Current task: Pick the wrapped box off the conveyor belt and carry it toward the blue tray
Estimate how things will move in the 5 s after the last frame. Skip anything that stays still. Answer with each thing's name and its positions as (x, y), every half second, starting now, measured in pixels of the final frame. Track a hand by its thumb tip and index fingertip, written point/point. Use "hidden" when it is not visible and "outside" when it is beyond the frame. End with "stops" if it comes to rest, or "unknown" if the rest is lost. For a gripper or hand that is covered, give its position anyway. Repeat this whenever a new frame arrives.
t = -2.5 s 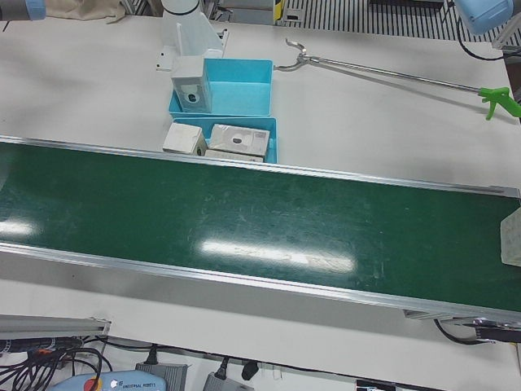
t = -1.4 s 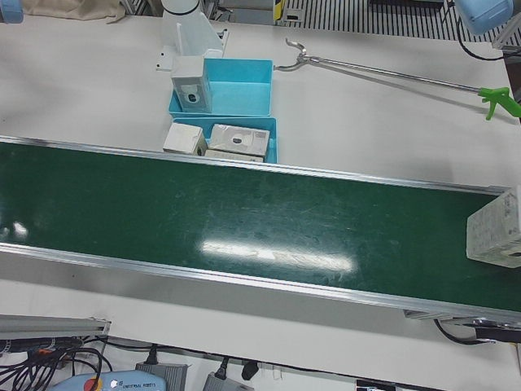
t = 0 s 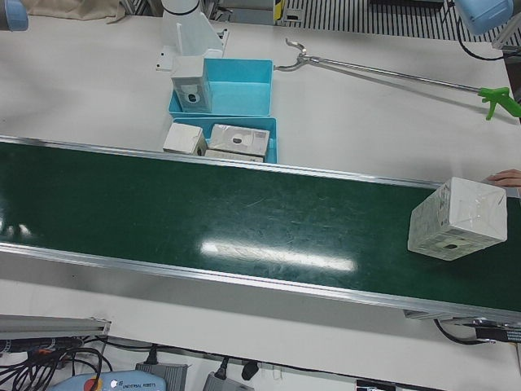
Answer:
plastic-wrapped white box: (456, 219) (434, 216) (417, 214) (391, 212) (364, 209) (343, 206) (322, 203) (302, 201) (283, 199) (262, 197) (241, 195)

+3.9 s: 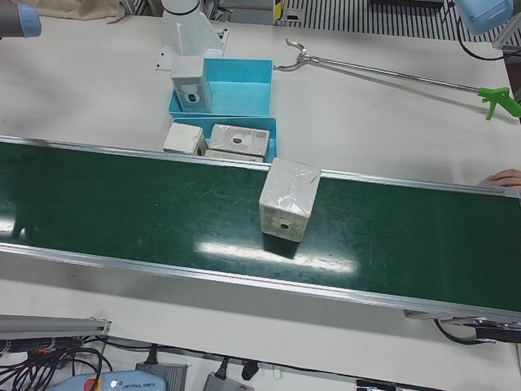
plastic-wrapped white box: (289, 200) (268, 198) (247, 196) (227, 194) (209, 192) (188, 189) (167, 187) (151, 185) (136, 183) (120, 181) (99, 178)
left five-fingered robot hand: outside outside outside outside outside outside outside outside outside (19, 112)/(1, 185) (45, 120)/(19, 193)

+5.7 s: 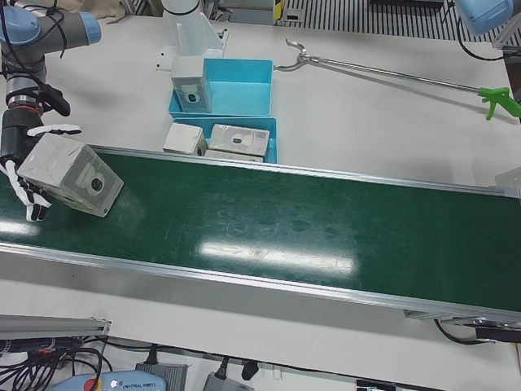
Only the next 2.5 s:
plastic-wrapped white box: (72, 175) (59, 163) (46, 152) (95, 138) (146, 123) (179, 114)
left five-fingered robot hand: (81, 129)/(43, 204) (67, 125)/(40, 187) (54, 120)/(38, 171) (105, 110)/(89, 156) (157, 101)/(143, 142) (191, 95)/(178, 133)

